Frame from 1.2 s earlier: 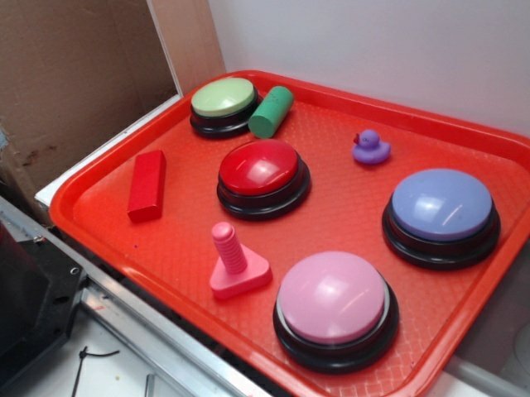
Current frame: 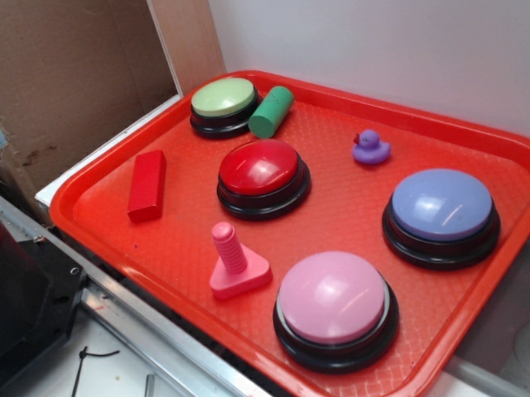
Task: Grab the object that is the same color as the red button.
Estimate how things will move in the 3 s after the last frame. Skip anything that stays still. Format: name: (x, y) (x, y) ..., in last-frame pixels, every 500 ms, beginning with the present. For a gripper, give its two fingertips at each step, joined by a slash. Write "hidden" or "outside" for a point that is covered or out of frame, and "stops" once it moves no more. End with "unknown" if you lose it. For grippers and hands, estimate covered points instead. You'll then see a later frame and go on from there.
red rectangular block: (147, 185) (147, 185) (147, 185) (145, 186) (135, 189) stops
robot's right gripper: outside (10, 20)/(88, 1) (77, 79)/(143, 80) (79, 155)/(142, 160) (108, 179)/(166, 181) (109, 193)/(165, 194) (118, 196)/(157, 196)

